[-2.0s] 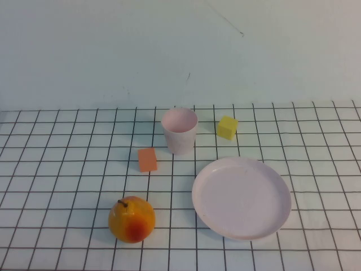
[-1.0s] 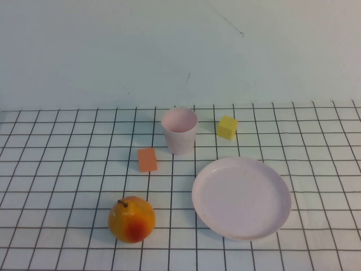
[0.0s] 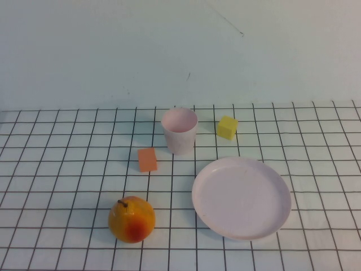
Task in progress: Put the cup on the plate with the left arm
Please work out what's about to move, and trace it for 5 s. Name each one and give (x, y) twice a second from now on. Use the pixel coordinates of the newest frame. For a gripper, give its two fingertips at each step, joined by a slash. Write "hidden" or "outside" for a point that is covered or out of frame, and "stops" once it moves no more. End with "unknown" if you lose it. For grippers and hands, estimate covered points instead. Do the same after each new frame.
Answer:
pink cup: (180, 131) (180, 131) (180, 131) (180, 131) (180, 131) (180, 131) (180, 131) (179, 128) (194, 115) (244, 142) (243, 178)
robot's left gripper: outside outside outside outside (83, 121)/(112, 125) (148, 97)/(173, 99) (153, 114)/(175, 117) (164, 120)/(167, 121) (172, 107)/(173, 107) (232, 128)/(233, 128) (229, 183)/(230, 184)

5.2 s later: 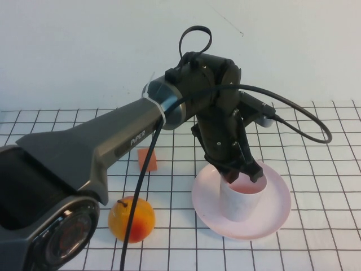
pink cup: (243, 193) (244, 189) (243, 186) stops
robot's left gripper: (230, 176)/(231, 177) (232, 175)/(233, 176) (232, 166)/(241, 173) (225, 153)/(245, 169) (187, 30)/(220, 54) outside outside outside outside/(48, 204) (27, 193)/(28, 193) outside

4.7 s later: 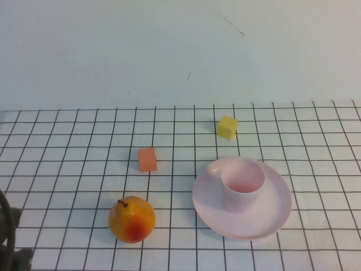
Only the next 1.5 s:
robot's left gripper: (15, 208)/(16, 208) outside outside outside

